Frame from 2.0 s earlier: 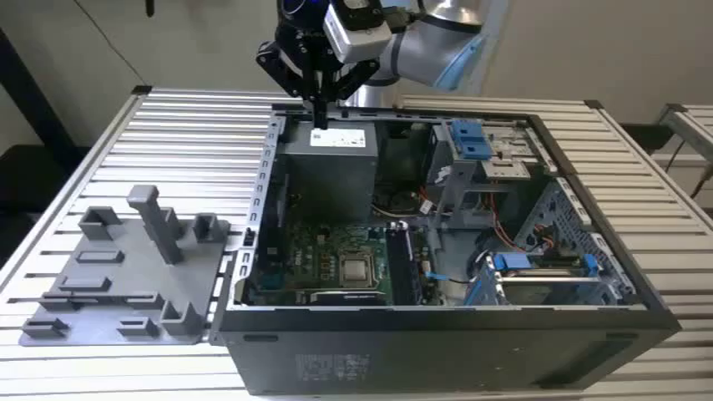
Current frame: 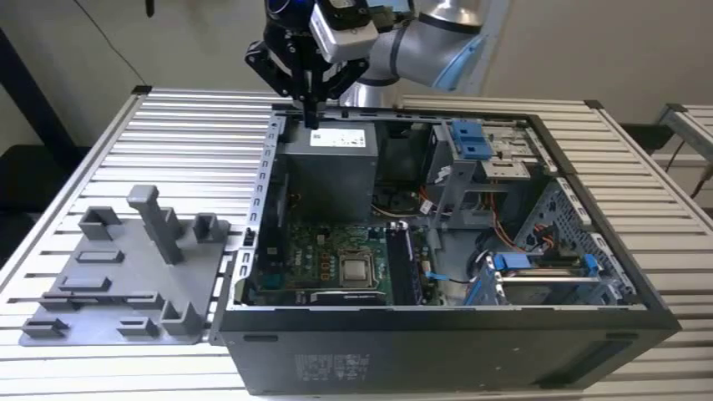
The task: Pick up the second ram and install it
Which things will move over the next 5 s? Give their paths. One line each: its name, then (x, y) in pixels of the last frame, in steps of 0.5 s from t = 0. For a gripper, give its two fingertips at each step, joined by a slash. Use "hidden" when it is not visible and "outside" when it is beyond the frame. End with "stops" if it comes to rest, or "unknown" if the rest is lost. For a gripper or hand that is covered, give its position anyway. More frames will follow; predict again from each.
gripper: (312, 123)/(312, 123) (303, 123)/(303, 123) (292, 123)/(291, 123) (281, 123)/(280, 123) (270, 124)/(269, 124) (259, 126)/(259, 125) (248, 127)/(247, 127) (236, 129)/(236, 129) (225, 131)/(225, 131) (214, 133)/(214, 132) (203, 134)/(202, 134)

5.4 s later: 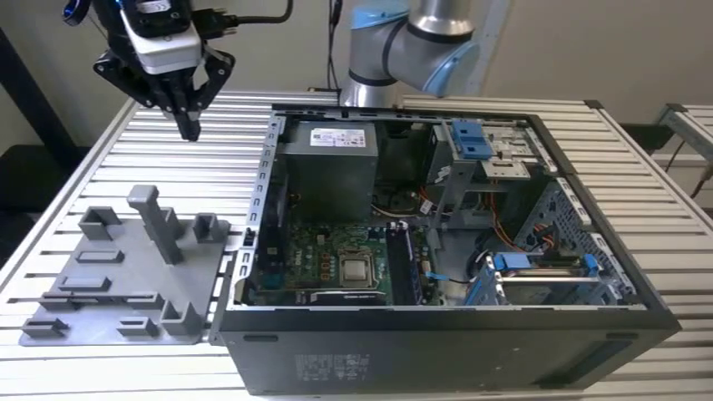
gripper: (193, 135)/(193, 135) (181, 135)/(181, 135) (171, 135)/(170, 135) (161, 135)/(161, 135) (151, 136)/(150, 136) (138, 135)/(138, 135) (123, 135)/(123, 135) (110, 135)/(110, 135) (97, 135)/(96, 135) (84, 135)/(84, 135) (70, 135)/(70, 135)

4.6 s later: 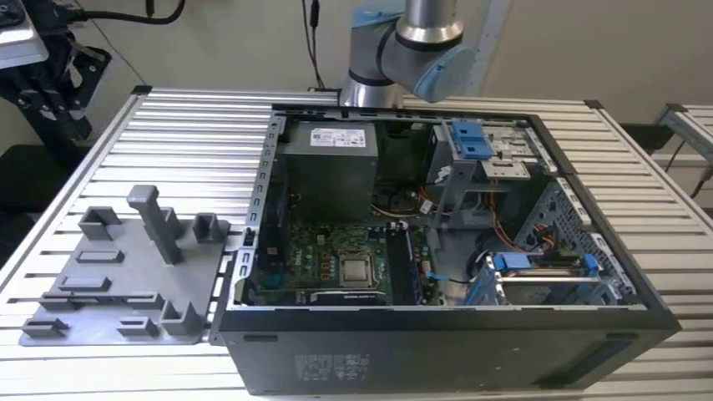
gripper: (82, 135)/(81, 135) (68, 135)/(67, 135) (59, 135)/(59, 135) (61, 136)/(61, 136) (66, 140)/(65, 140) (59, 149)/(59, 149) (53, 160)/(52, 160) (47, 169)/(46, 169) (42, 177)/(41, 177) stops

